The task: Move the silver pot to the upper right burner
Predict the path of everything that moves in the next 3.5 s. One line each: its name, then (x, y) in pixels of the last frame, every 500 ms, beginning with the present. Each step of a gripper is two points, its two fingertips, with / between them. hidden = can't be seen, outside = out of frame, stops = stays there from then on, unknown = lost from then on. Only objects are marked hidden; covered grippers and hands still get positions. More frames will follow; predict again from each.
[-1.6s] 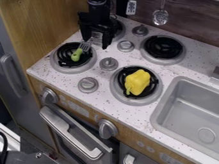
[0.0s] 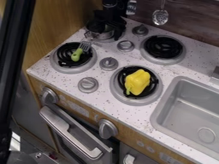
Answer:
silver pot: (100, 30) (99, 30) (98, 32) (102, 36) (135, 42) (160, 49) (164, 47) (164, 48)
black robot gripper: (100, 33)/(115, 40) (98, 35)/(114, 42) (102, 38)/(112, 44) (113, 42)/(117, 46) (145, 50)/(149, 53) (168, 59)/(172, 63) (171, 58)/(175, 63) (168, 54)/(177, 62)

